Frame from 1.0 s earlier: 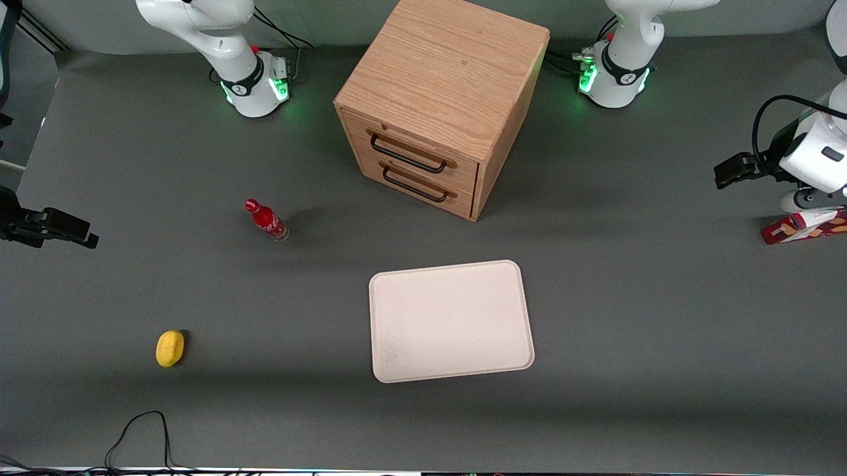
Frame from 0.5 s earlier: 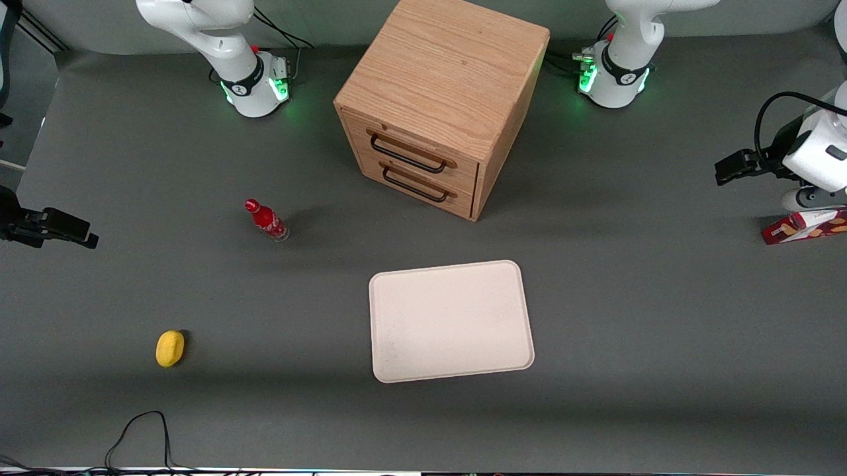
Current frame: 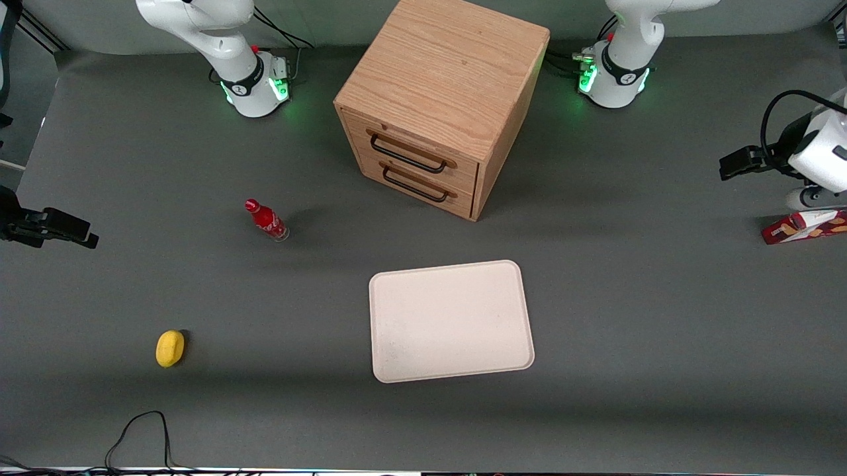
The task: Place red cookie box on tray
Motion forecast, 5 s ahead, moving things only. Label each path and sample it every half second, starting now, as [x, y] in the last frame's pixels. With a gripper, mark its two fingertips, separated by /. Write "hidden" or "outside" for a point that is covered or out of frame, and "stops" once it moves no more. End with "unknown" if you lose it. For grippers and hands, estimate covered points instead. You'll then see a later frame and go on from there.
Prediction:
gripper: [725, 175]/[781, 169] [839, 156]/outside outside outside outside outside [835, 192]/outside [828, 198]/[844, 231] [827, 210]/[836, 227] [838, 220]/[838, 222] outside

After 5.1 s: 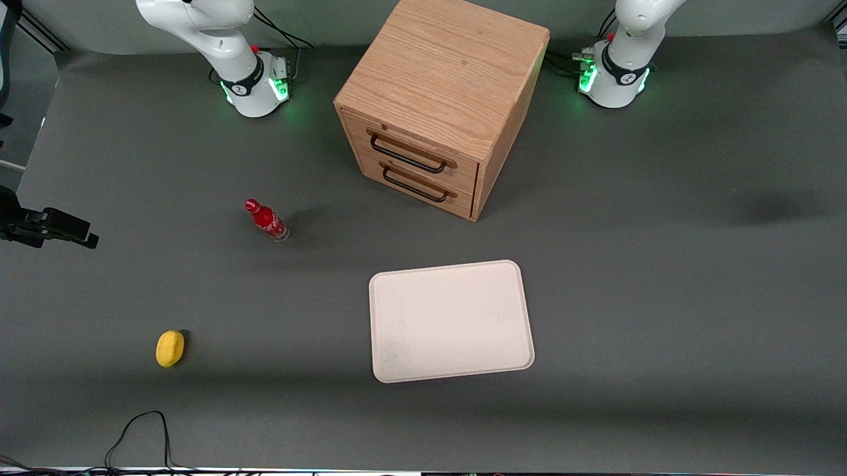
red cookie box: hidden [834, 230] [737, 254] [582, 279] [523, 308] [509, 306] stops
gripper: outside outside [750, 231]/[752, 232] [571, 276]/[572, 277] [521, 312]/[522, 312] [502, 307]/[504, 307] [503, 307]/[506, 306] [497, 313]/[528, 308] [585, 275]/[633, 271] [688, 200]/[738, 196] [714, 163]/[769, 156]

